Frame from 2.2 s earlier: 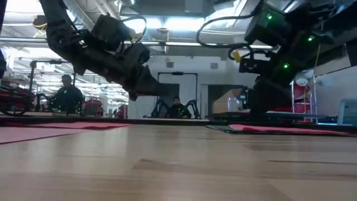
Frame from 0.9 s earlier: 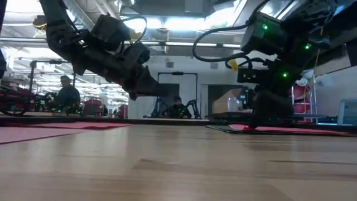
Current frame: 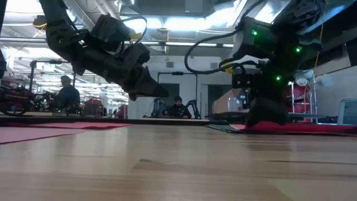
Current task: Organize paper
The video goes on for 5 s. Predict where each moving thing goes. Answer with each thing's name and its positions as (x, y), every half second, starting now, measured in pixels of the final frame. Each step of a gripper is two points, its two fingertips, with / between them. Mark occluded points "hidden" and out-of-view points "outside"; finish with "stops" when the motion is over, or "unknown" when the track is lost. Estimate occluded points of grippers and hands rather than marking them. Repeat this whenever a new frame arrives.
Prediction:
red paper sheet: (287, 127) (279, 118) (249, 112) (216, 104) (172, 102) (158, 99) (135, 102) (125, 103) (118, 104) (117, 111) (117, 119)
left gripper: (170, 94)/(167, 95) (170, 80)/(167, 83) (147, 47)/(144, 49) (132, 43)/(130, 45) (128, 30)/(126, 32) (117, 18)/(114, 20) (114, 20)/(112, 22) (109, 12)/(107, 14) (102, 17)/(100, 19) (101, 23)/(99, 25) (101, 28)/(98, 31)
right gripper: (246, 128)/(247, 125) (234, 106)/(236, 104) (201, 93)/(202, 90) (171, 78)/(171, 75) (134, 71)/(133, 69) (117, 64)/(116, 61) (91, 70)/(90, 67) (81, 73)/(80, 70) (77, 68)/(76, 65) (92, 86)/(91, 83) (112, 109)/(110, 107)

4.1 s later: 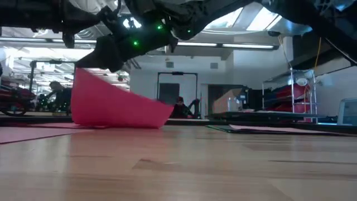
red paper sheet: (116, 104) (117, 113) (118, 121) (117, 127) (112, 127) (108, 127) (107, 127) (102, 127) (99, 126) stops
left gripper: (101, 19)/(99, 21) (101, 24)/(99, 26) (101, 29)/(98, 32) (100, 34)/(98, 36) (100, 35)/(98, 37) (100, 35)/(98, 38) (100, 36)/(98, 39) (100, 38)/(98, 40) stops
right gripper: (76, 67)/(75, 64) (96, 91)/(95, 88) (116, 114)/(114, 112) (129, 130)/(127, 129) (115, 118)/(113, 116) (110, 115)/(108, 113) (123, 132)/(120, 130) (110, 127)/(108, 125) (111, 112)/(109, 111) (149, 129)/(146, 129) (139, 128)/(137, 127)

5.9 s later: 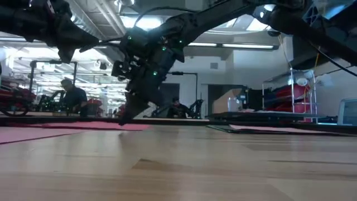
left gripper: (100, 41)/(98, 43) (100, 41)/(98, 43) (100, 41)/(98, 44) (100, 41)/(98, 44) (100, 41)/(98, 44) (100, 41)/(98, 44) (99, 41)/(97, 43) (100, 41)/(97, 43) (99, 34)/(97, 36) (97, 33)/(95, 35) (95, 58)/(92, 60)
right gripper: (122, 126)/(119, 124) (128, 127)/(125, 125) (134, 128)/(132, 126) (135, 124)/(133, 123) (146, 127)/(143, 126) (137, 128)/(134, 126) (144, 125)/(142, 123) (146, 124)/(144, 122) (143, 122)/(141, 121) (147, 114)/(145, 113) (155, 94)/(153, 93)

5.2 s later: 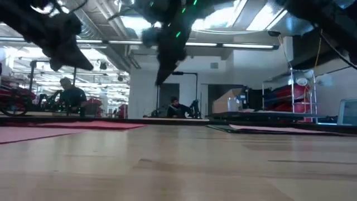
red paper sheet: (93, 125) (93, 125) (93, 125) (93, 125) (93, 125) (92, 125) (90, 125) (87, 125) (85, 125) stops
left gripper: (94, 68)/(91, 70) (123, 78)/(120, 80) (133, 88)/(130, 90) (143, 95)/(140, 97) (152, 110)/(149, 111) (151, 121)/(148, 122) (145, 125)/(142, 126) (140, 125)/(137, 126) (137, 118)/(135, 119) (134, 122)/(131, 122) (125, 128)/(122, 128)
right gripper: (158, 86)/(156, 85) (190, 66)/(187, 65) (189, 51)/(187, 49) (191, 69)/(188, 66) (195, 78)/(192, 75) (195, 78)/(193, 75) (195, 78)/(193, 75) stops

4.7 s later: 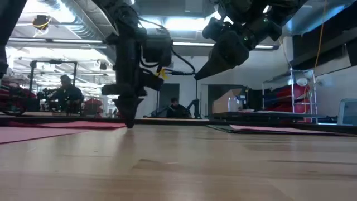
left gripper: (132, 127)/(128, 128) (121, 128)/(118, 128) (118, 124)/(114, 124) (124, 115)/(122, 115) (158, 89)/(155, 90) (190, 60)/(187, 63) (195, 52)/(192, 56) stops
right gripper: (196, 80)/(194, 78) (196, 80)/(194, 78) (198, 81)/(196, 78) (202, 82)/(200, 79) (231, 88)/(228, 86) (253, 105)/(249, 101) (255, 120)/(251, 112) (252, 129)/(249, 118) (251, 131)/(249, 122) (252, 130)/(250, 125) (258, 130)/(256, 124)

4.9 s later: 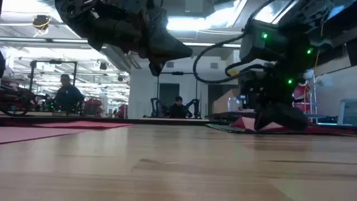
pink paper sheet: (278, 126) (277, 129) (277, 129) (277, 129) (277, 127) (277, 126) (273, 122) (261, 112) (245, 102) (239, 98) (235, 96)
left gripper: (193, 51)/(190, 55) (194, 52)/(191, 55) (193, 51)/(190, 55) (193, 51)/(190, 55) (193, 51)/(190, 55) (194, 51)/(191, 55) (190, 61)/(188, 65) (186, 73)/(183, 77) (188, 70)/(185, 75) (193, 68)/(189, 73) (195, 68)/(192, 72)
right gripper: (257, 131)/(255, 126) (263, 124)/(259, 116) (257, 128)/(255, 118) (257, 131)/(254, 121) (257, 133)/(254, 124) (253, 124)/(250, 120) (243, 109)/(241, 107) (227, 86)/(224, 84) (210, 62)/(207, 60) (202, 55)/(199, 53) (199, 52)/(195, 49)

